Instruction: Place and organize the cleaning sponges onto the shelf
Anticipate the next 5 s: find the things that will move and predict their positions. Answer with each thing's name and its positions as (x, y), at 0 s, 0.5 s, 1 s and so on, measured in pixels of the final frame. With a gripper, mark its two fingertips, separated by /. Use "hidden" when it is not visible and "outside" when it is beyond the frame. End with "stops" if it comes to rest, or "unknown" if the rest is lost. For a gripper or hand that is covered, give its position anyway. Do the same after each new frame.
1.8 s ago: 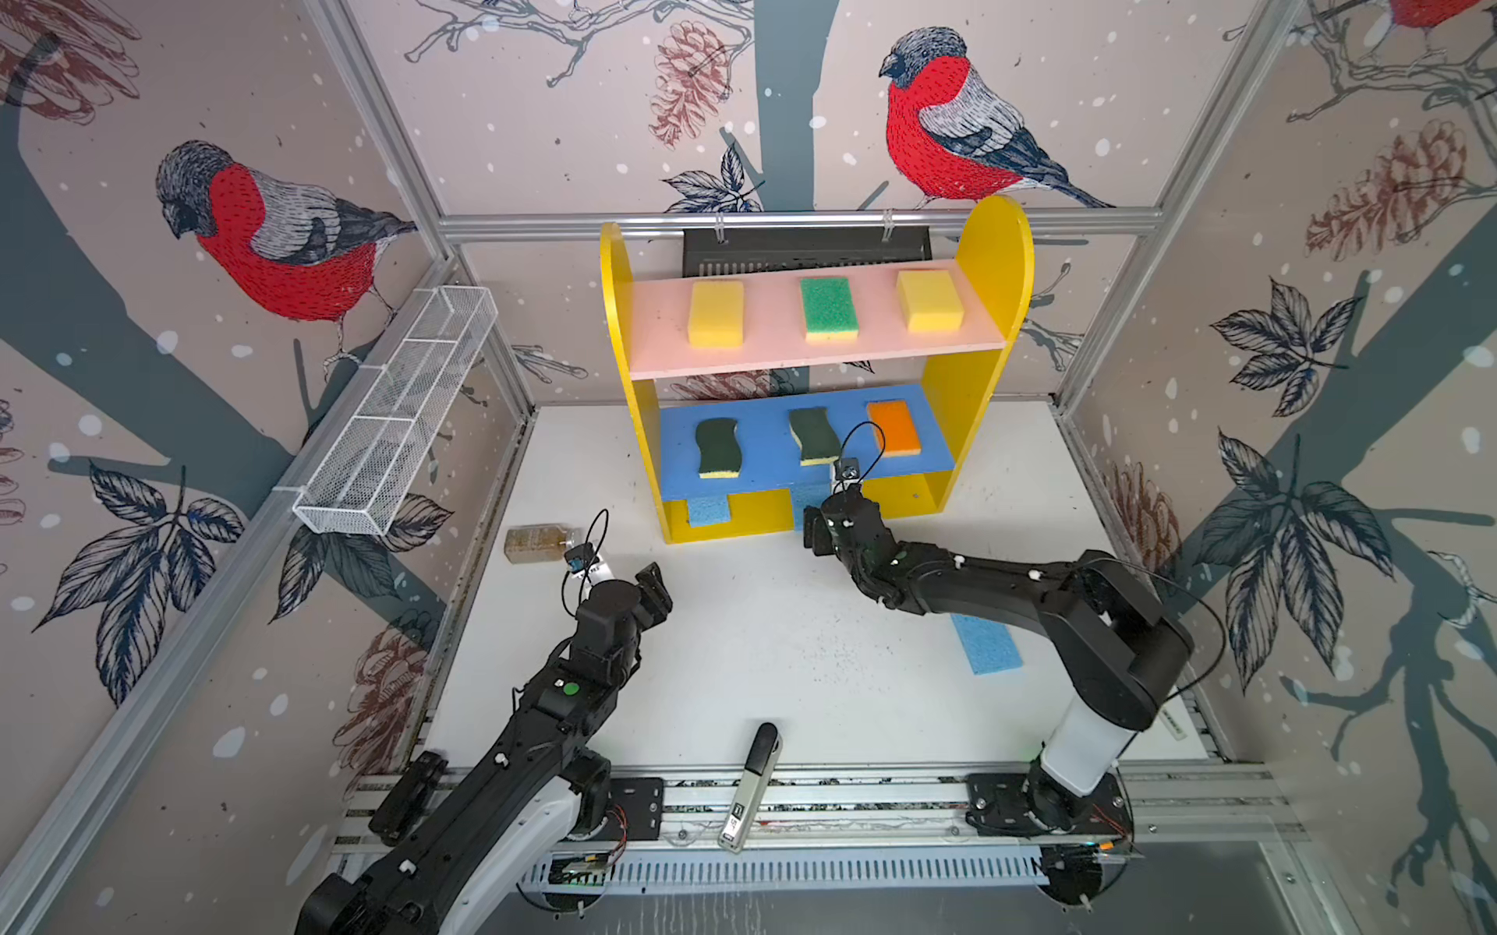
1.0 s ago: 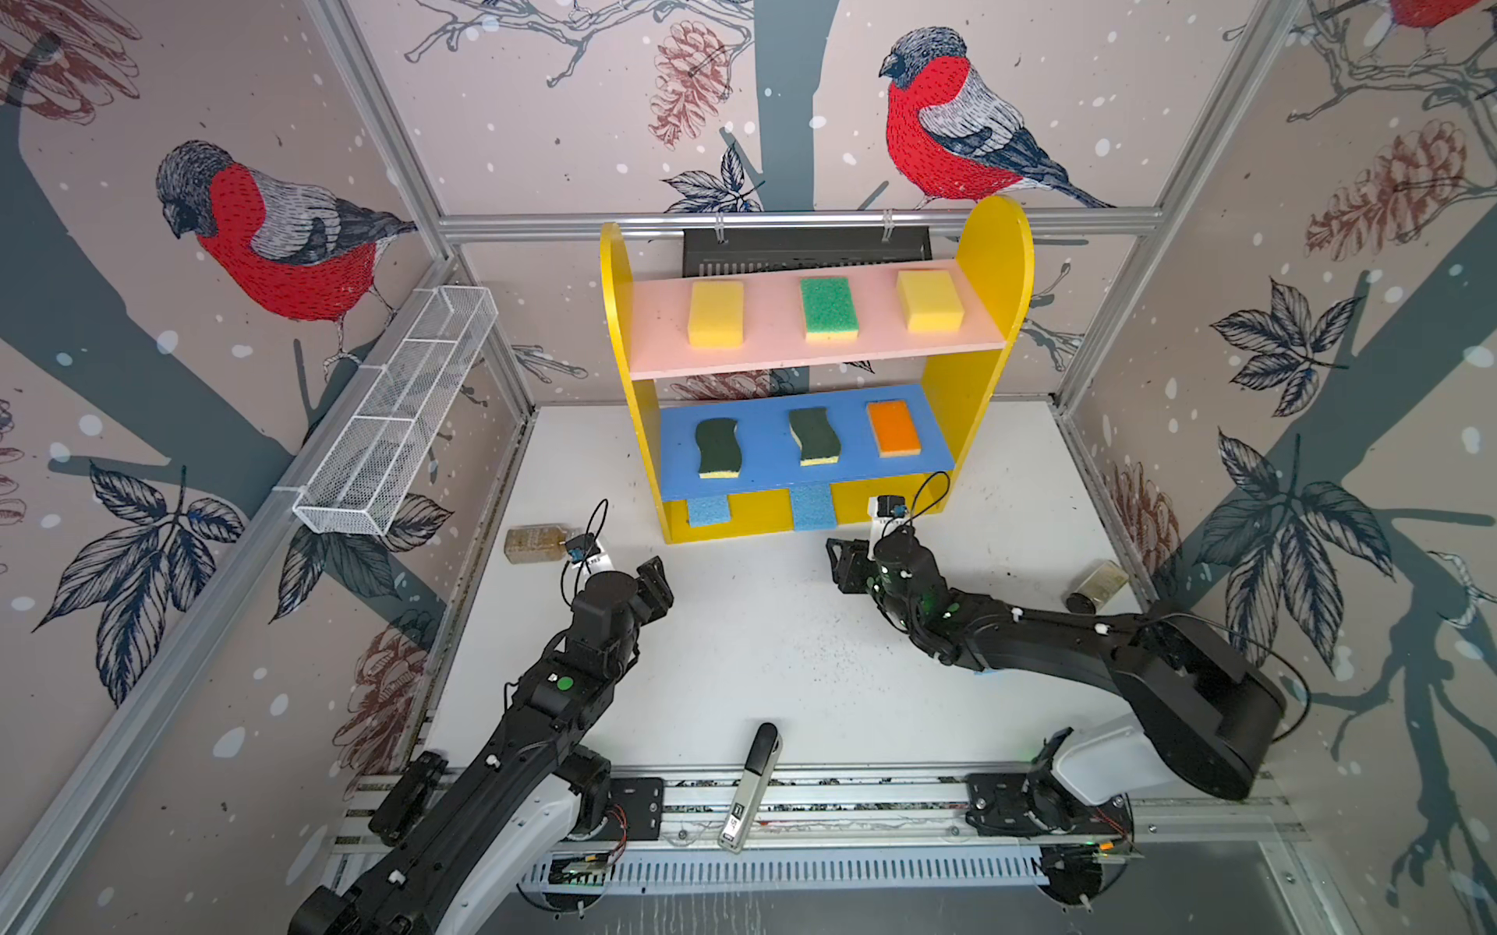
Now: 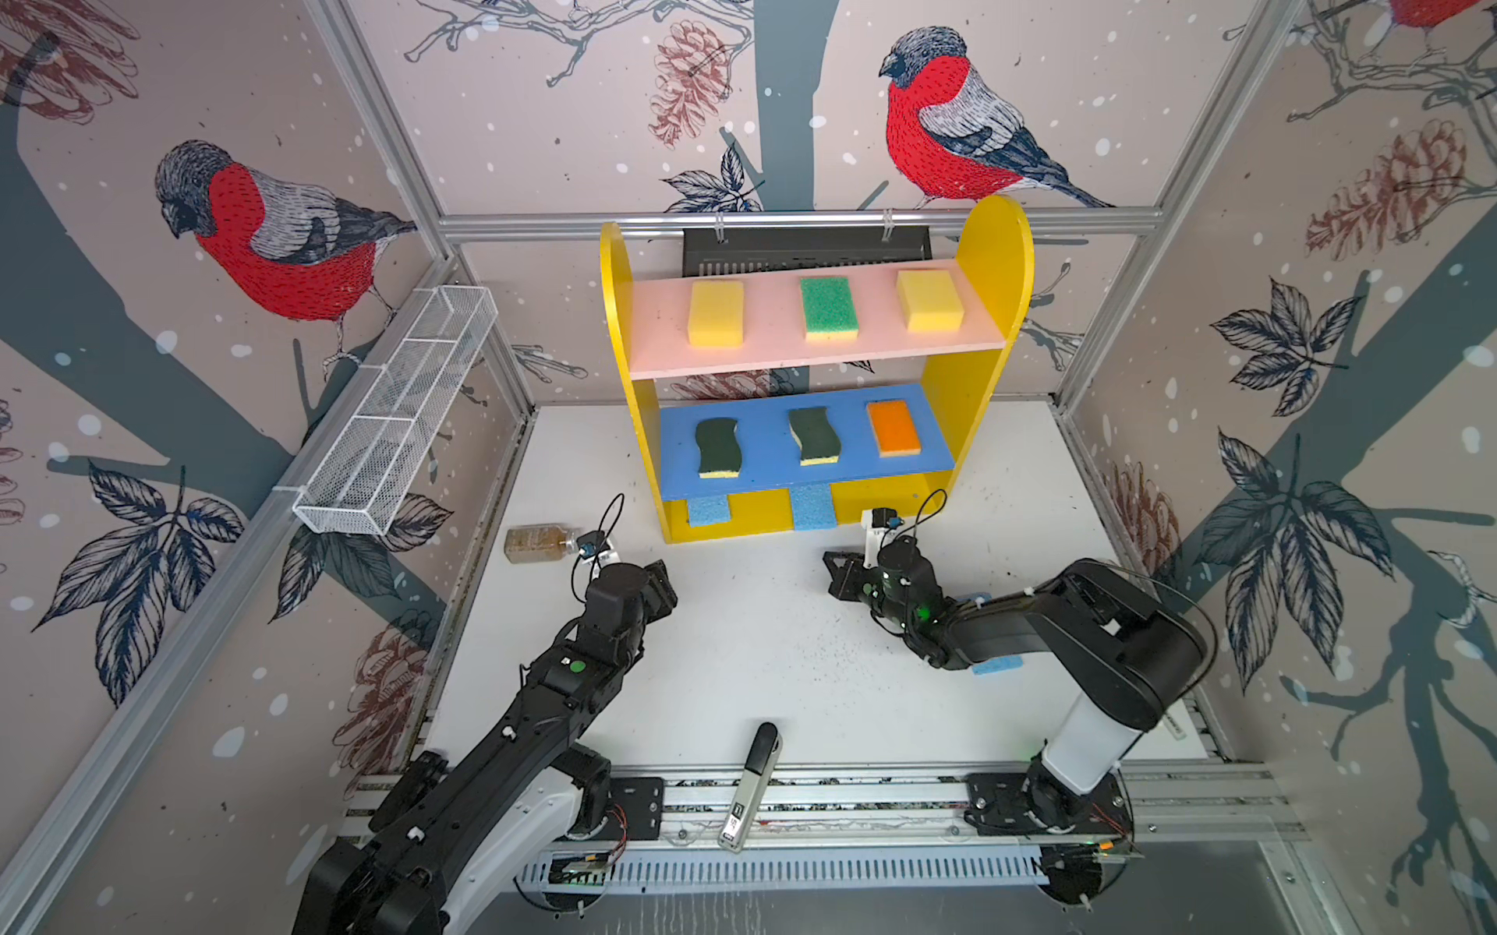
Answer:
robot's right gripper: (825, 556)/(826, 556) (824, 552)/(824, 552) (827, 552)/(827, 552) (821, 539)/(821, 540) (817, 534)/(817, 535) (817, 529)/(817, 529) (817, 524)/(817, 524) (815, 520)/(815, 520) stops

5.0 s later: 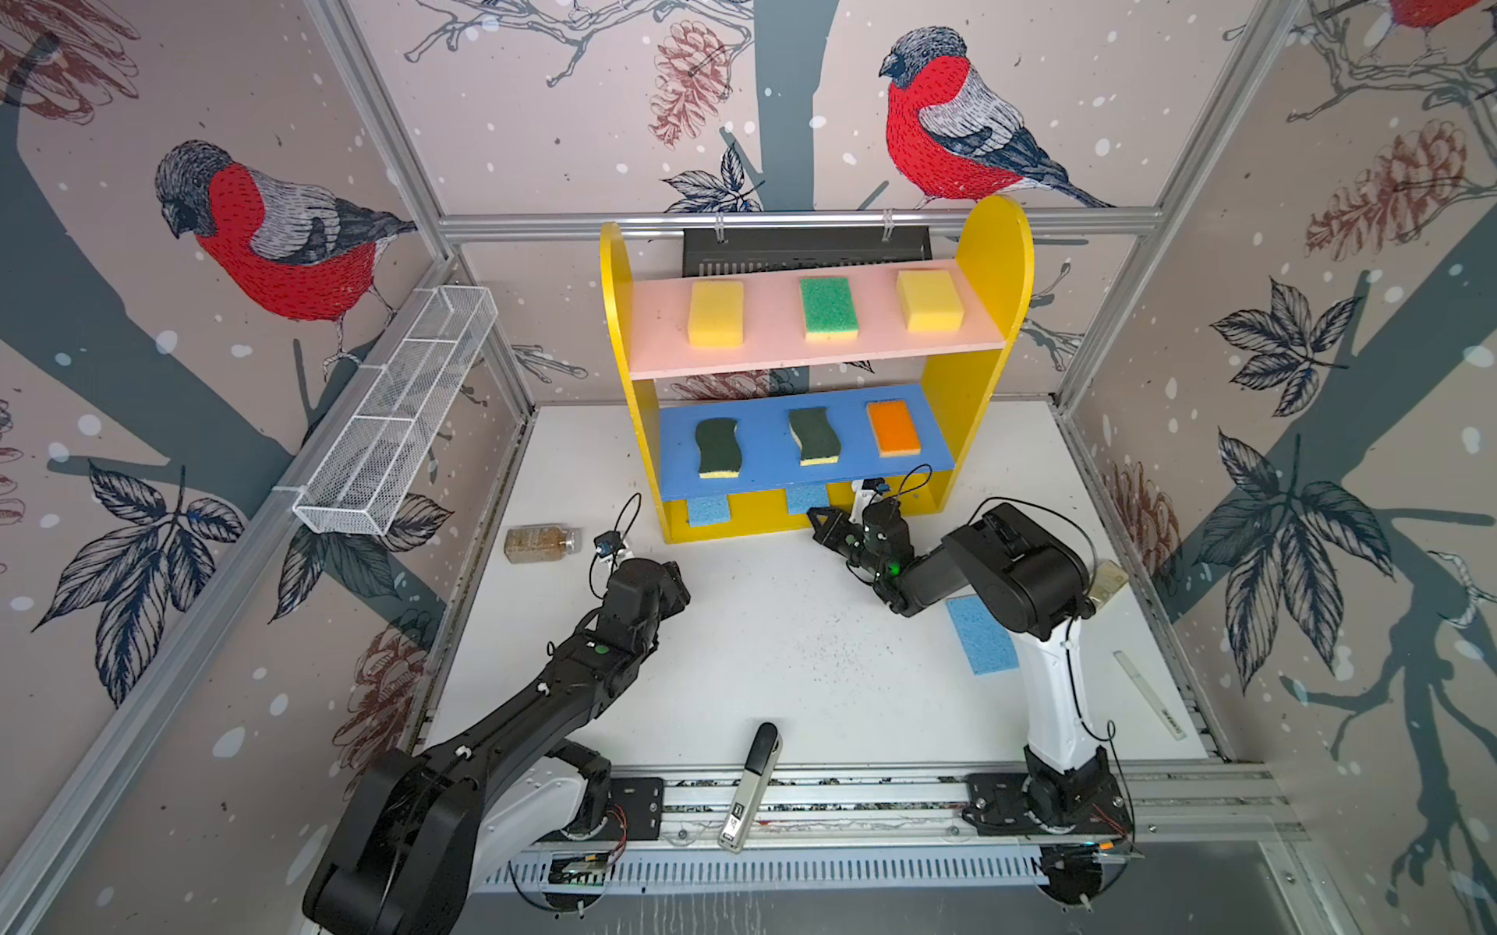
robot's left gripper: (641, 582)/(676, 565) (641, 582)/(676, 566) (641, 582)/(676, 566) (642, 581)/(677, 565) (644, 578)/(678, 561) (642, 583)/(677, 567) (645, 588)/(680, 573) (646, 590)/(682, 575) (654, 590)/(690, 576) (654, 601)/(690, 587) (654, 610)/(690, 596)
robot's right gripper: (809, 513)/(810, 513) (812, 515)/(812, 515) (814, 513)/(815, 513) (816, 513)/(817, 513) (820, 528)/(820, 528) (821, 532)/(824, 533) (829, 536)/(839, 537) (851, 537)/(883, 542) (906, 555)/(948, 570) (978, 587)/(1020, 618) (1000, 613)/(1036, 649)

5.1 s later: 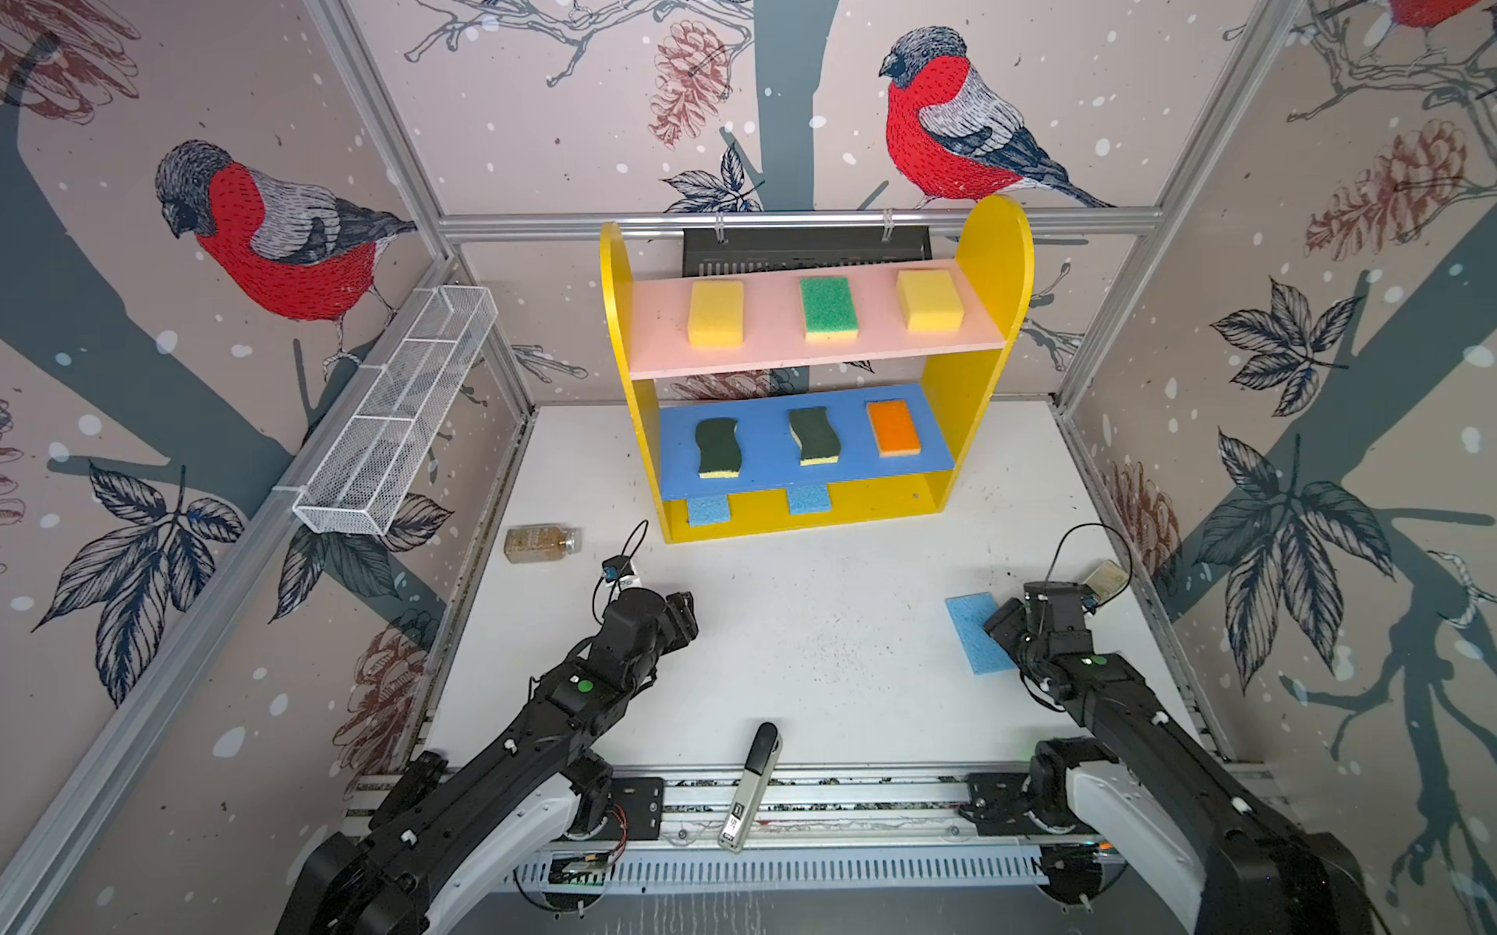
light blue sponge: (982, 631) (977, 630) (964, 626) (947, 621) (944, 620) stops
robot's right gripper: (997, 615)/(1032, 651) (982, 604)/(1013, 637) (959, 605)/(989, 637) (935, 608)/(968, 636) (927, 626)/(972, 656) (921, 636)/(970, 663) (912, 633)/(964, 657) stops

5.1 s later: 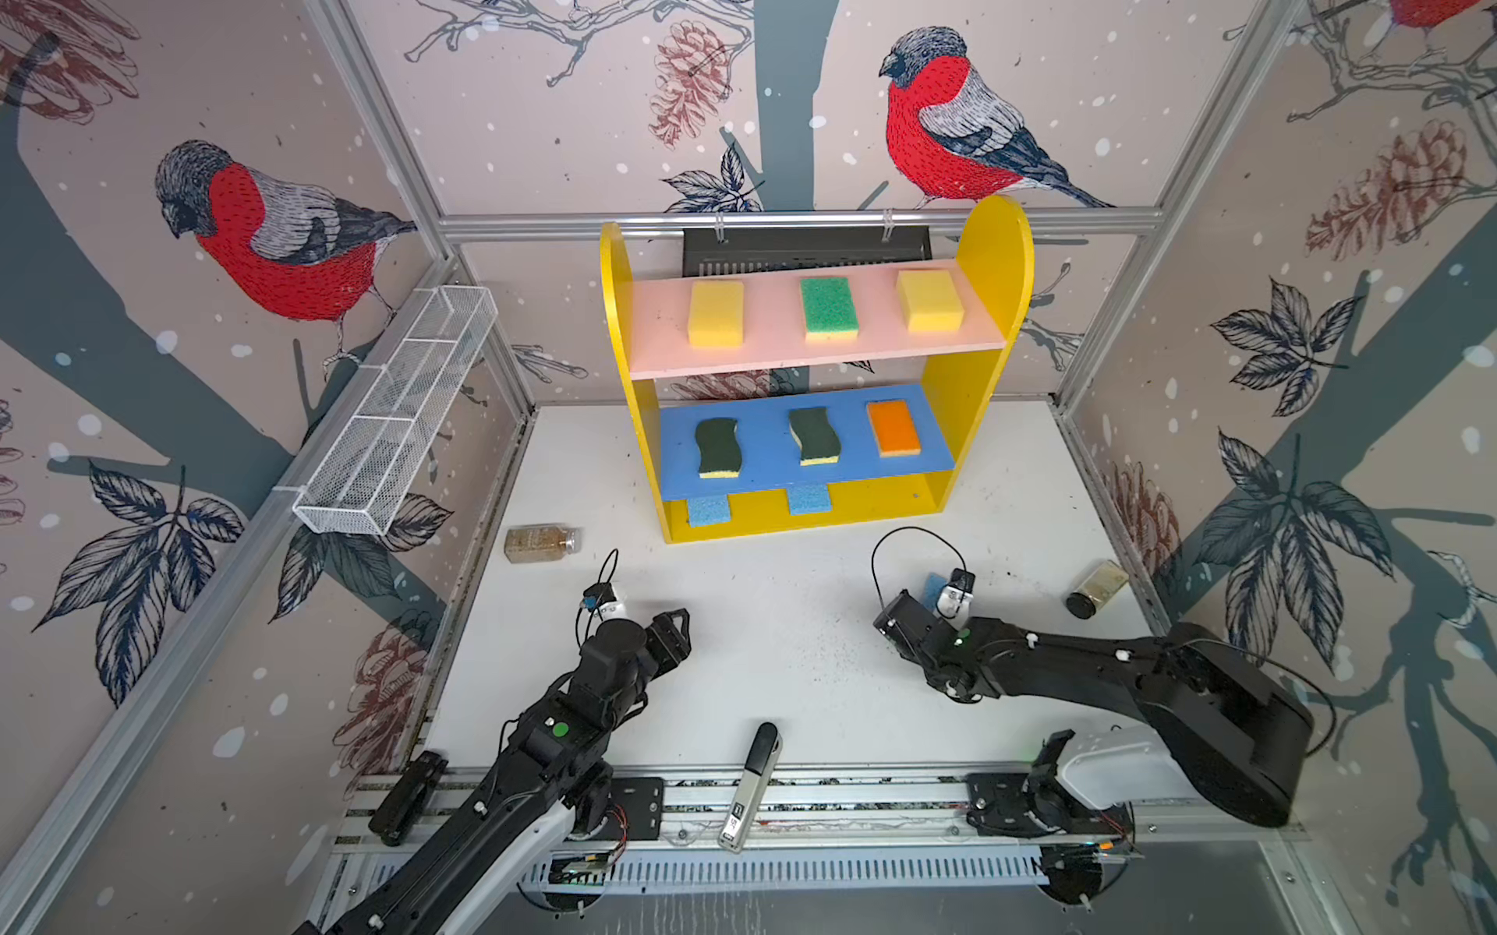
light blue sponge: (936, 612) (924, 615) (910, 607) (900, 582) (891, 552) (879, 528) (882, 513) (886, 501) stops
robot's left gripper: (654, 632)/(686, 614) (653, 632)/(684, 614) (650, 633)/(682, 614) (649, 637)/(680, 618) (646, 624)/(678, 606) (658, 596)/(692, 588) (683, 591)/(716, 593) (688, 588)/(722, 592) stops
robot's right gripper: (919, 632)/(958, 647) (907, 638)/(945, 647) (893, 626)/(931, 630) (885, 605)/(924, 605) (882, 572)/(918, 570) (869, 554)/(903, 551) (870, 539)/(905, 538) (871, 525)/(905, 524) (880, 514)/(914, 514) (875, 508)/(908, 508) (871, 500)/(905, 499)

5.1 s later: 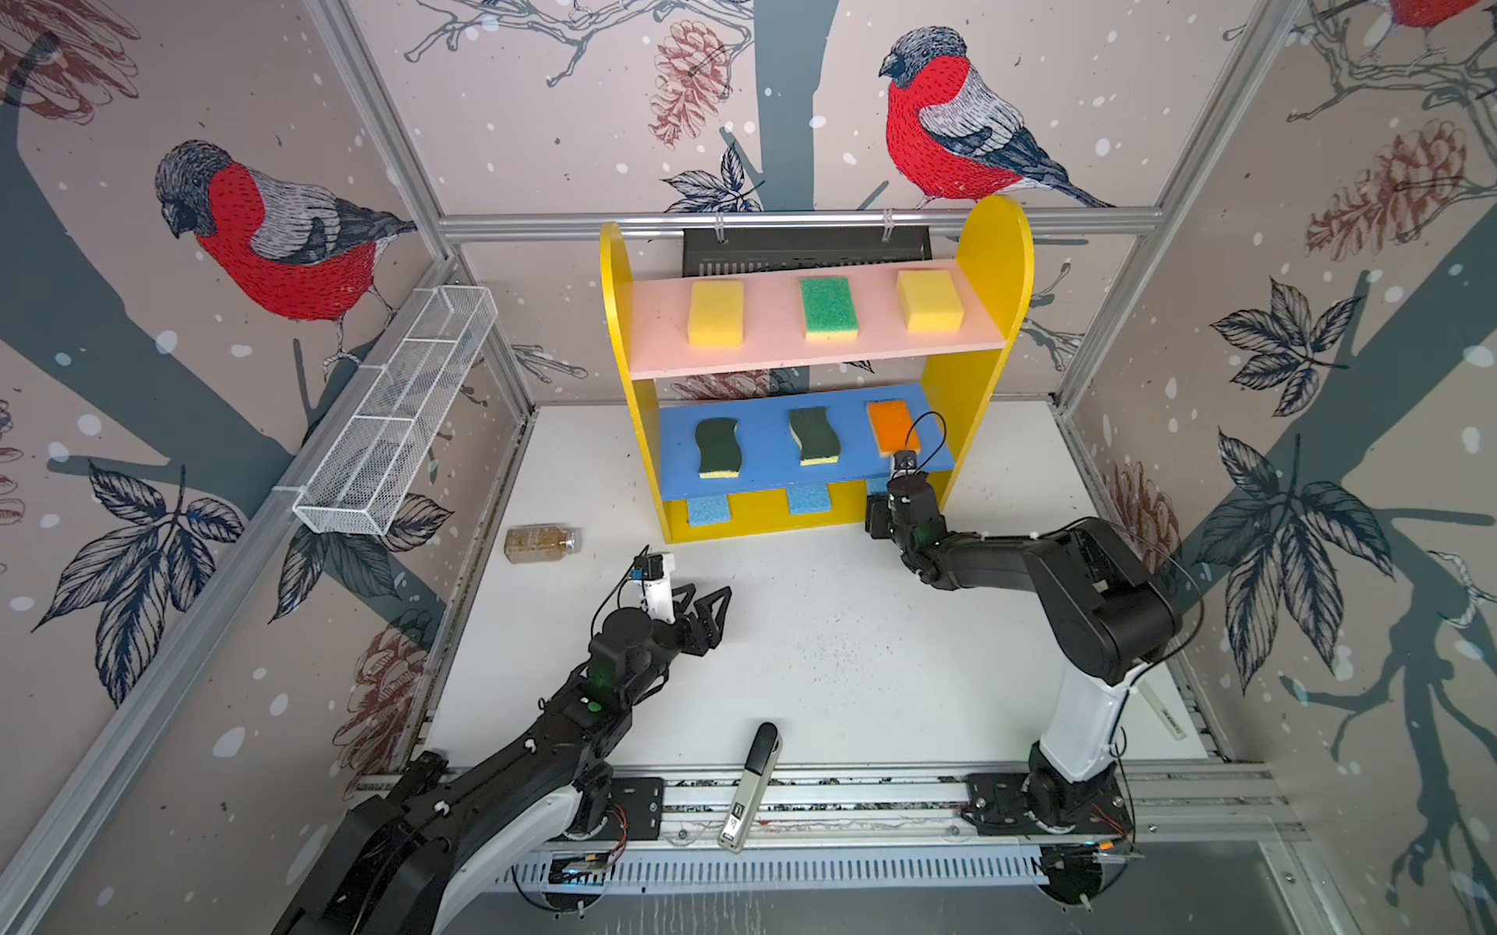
robot's right gripper: (871, 500)/(905, 499) (872, 496)/(907, 496) (871, 497)/(907, 496) (862, 497)/(899, 495) (865, 499)/(903, 497) (866, 499)/(905, 498) (872, 506)/(912, 504) (874, 527)/(904, 528) (877, 544)/(895, 548) (875, 543)/(883, 548) (872, 543)/(878, 547)

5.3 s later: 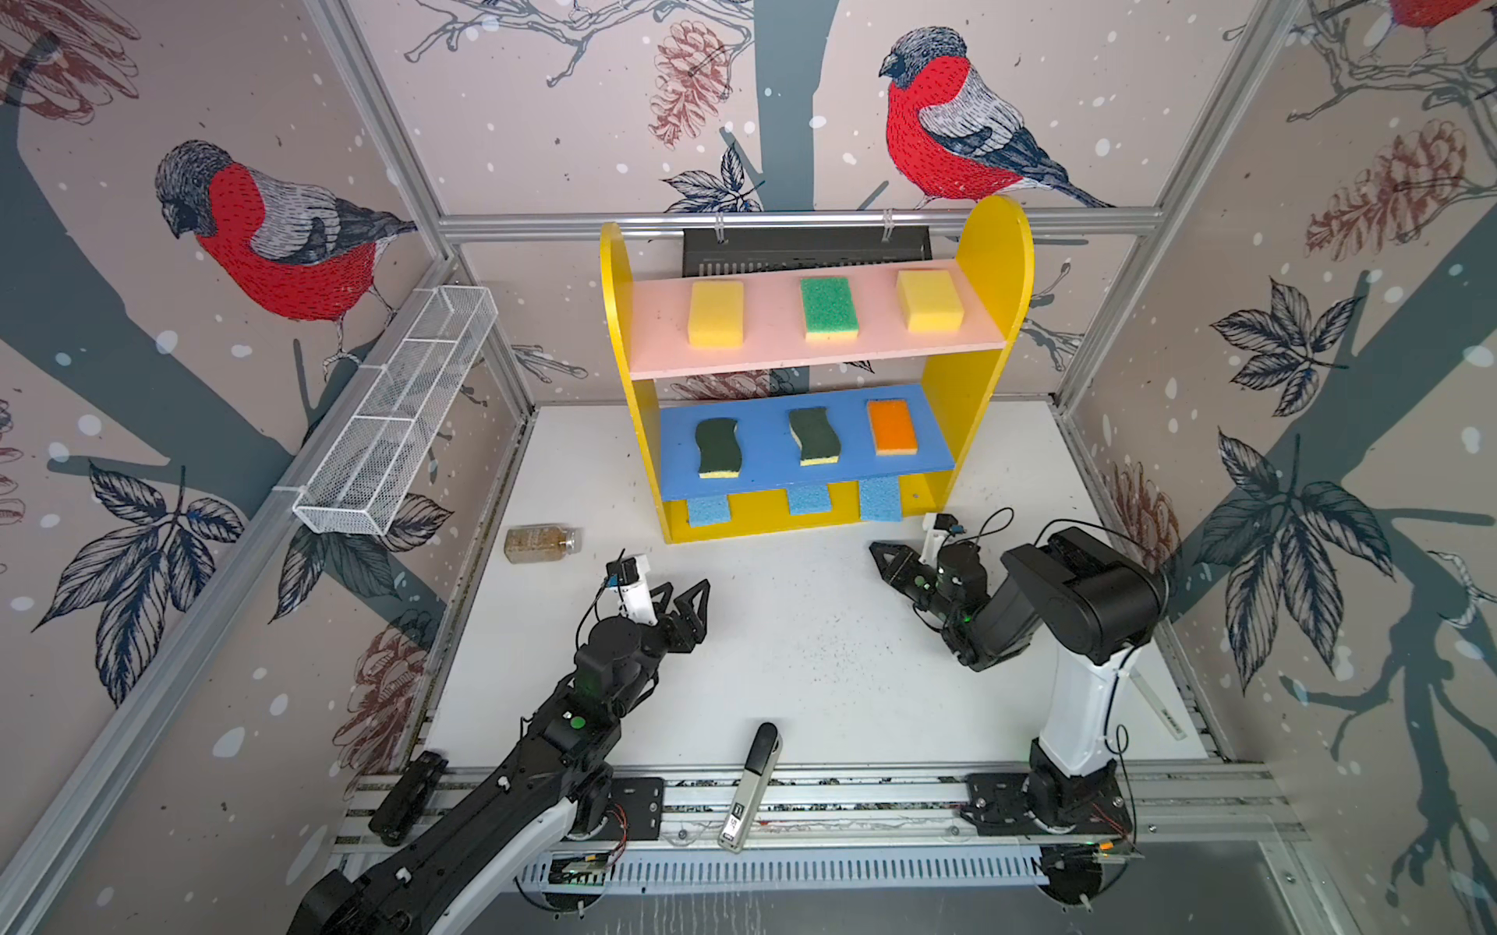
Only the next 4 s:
robot's right gripper: (871, 546)/(876, 550) (875, 539)/(878, 543) (881, 533)/(884, 536) (882, 528)/(883, 530) (882, 526)/(883, 527) (884, 525)/(885, 526) (887, 521)/(888, 521) stops

